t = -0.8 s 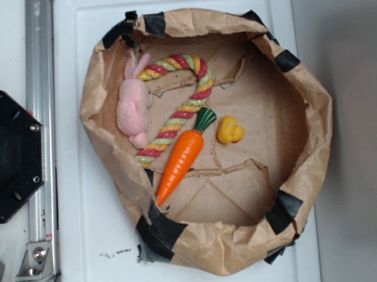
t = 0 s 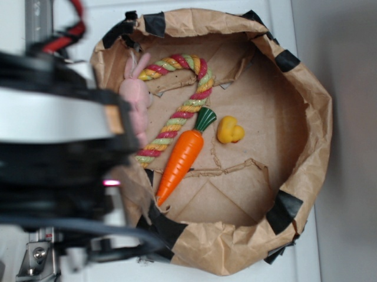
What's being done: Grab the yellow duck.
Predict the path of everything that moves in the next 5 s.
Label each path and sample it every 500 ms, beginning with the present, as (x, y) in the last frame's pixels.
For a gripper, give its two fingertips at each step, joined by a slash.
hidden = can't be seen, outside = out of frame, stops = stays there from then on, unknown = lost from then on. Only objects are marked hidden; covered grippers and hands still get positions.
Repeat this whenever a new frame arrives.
yellow rubber duck: (230, 130) (230, 130) (230, 130) (230, 130) (231, 130) hidden hidden hidden (217, 125) (217, 125) hidden
orange toy carrot: (184, 155) (184, 155) (184, 155) (184, 155) (184, 155) (184, 155) (181, 164) (178, 173) stops
black robot gripper: (115, 120)/(106, 203) (168, 109)/(154, 181) (220, 98)/(201, 160) (234, 87)/(219, 146) (236, 87)/(223, 140) (245, 86)/(235, 137) (243, 111)/(235, 163) (237, 131)/(229, 184) (229, 105)/(216, 159) (219, 73)/(206, 129) (225, 81)/(212, 134)

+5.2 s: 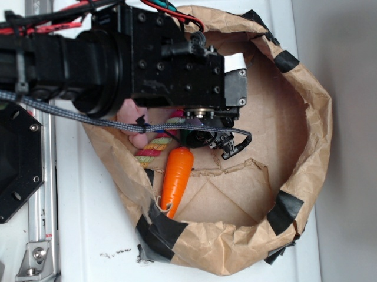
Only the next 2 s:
orange toy carrot: (178, 173) (179, 168) (181, 164) stops
multicolored twisted rope: (176, 105) (178, 108) (183, 109) (184, 104) (186, 100)
black robot gripper: (229, 89)/(217, 139) (255, 109)/(242, 157) (270, 124)/(263, 174) (264, 121)/(254, 177) (257, 119)/(246, 180)

